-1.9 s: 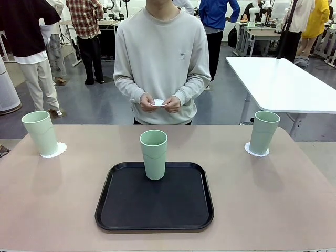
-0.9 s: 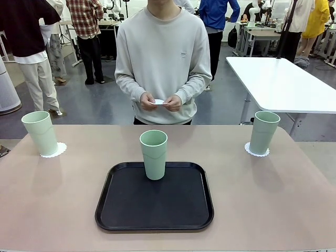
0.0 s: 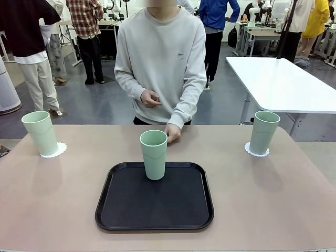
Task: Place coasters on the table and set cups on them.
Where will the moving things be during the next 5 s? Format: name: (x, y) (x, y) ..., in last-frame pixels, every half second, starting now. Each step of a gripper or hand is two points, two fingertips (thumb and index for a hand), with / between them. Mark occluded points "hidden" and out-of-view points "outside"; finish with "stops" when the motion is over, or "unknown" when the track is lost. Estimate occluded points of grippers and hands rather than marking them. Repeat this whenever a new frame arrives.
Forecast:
hand on the left: (159, 97)/(162, 104) (158, 98)/(161, 104) (156, 102)/(157, 108) (149, 102)/(150, 109) (149, 103)/(150, 109) (154, 105)/(154, 110) (159, 109)/(158, 114) (160, 112)/(160, 117) (162, 117)/(159, 123) (162, 115)/(163, 122) (162, 122)/(158, 125)
hand on the right: (163, 138)/(166, 142) (165, 138)/(170, 143) (149, 103)/(144, 112) (141, 104)/(136, 113) (141, 104)/(136, 113) (147, 103)/(142, 114) (151, 103)/(147, 117) (153, 106)/(150, 120) (155, 111)/(159, 124) (154, 112)/(153, 121) (154, 117)/(159, 124)
robot's right gripper: outside outside outside outside outside outside outside (257, 114)/(251, 125) (234, 144)/(231, 158) (234, 138)/(230, 152) (220, 132)/(219, 148)

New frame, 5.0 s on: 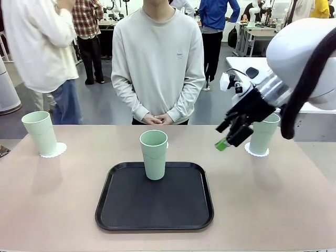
robot's right gripper: (220, 132)/(219, 148) (185, 127)/(187, 147) (187, 146)/(189, 163) (185, 150)/(184, 165) (184, 148)/(184, 164) (176, 156)/(174, 169) (170, 154)/(168, 168) (166, 155)/(165, 170) (163, 154)/(162, 168) (160, 154)/(158, 168) (151, 154)/(150, 169)

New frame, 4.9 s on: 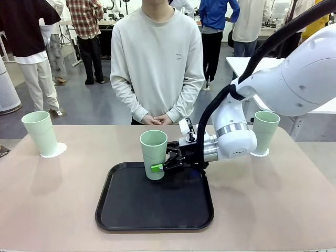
light green cup: (154, 154) (150, 153) (150, 150) (152, 131) (154, 112) (156, 98) (157, 102) (157, 106) (157, 114) (157, 123) (156, 126)
robot's right gripper: (153, 154)/(152, 169) (142, 162)/(142, 162) (145, 152)/(144, 165) (136, 115)/(133, 127) (139, 114)/(135, 124) (153, 101)/(150, 109) (155, 101)/(151, 109) (153, 105)/(150, 114) (153, 117)/(151, 127) (152, 125)/(151, 134) (151, 130)/(150, 138)

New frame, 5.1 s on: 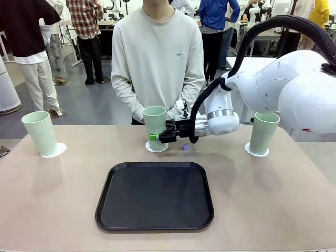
robot's right gripper: (151, 129)/(150, 138) (150, 130)/(149, 138) (150, 129)/(149, 137) (151, 130)/(150, 139) (151, 131)/(151, 141) (153, 132)/(153, 142) (157, 130)/(157, 140) (159, 129)/(159, 139) (162, 133)/(162, 143) (172, 131)/(172, 141) (184, 121)/(182, 132)

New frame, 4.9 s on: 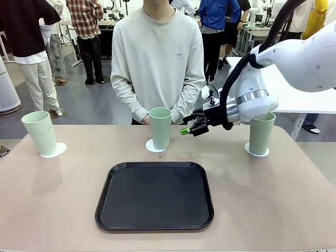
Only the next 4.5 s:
robot's right gripper: (183, 121)/(181, 133) (191, 117)/(185, 128) (227, 132)/(213, 147) (255, 123)/(238, 142) (258, 100)/(244, 120) (256, 101)/(242, 120) (257, 101)/(242, 120) (258, 98)/(242, 114) outside outside

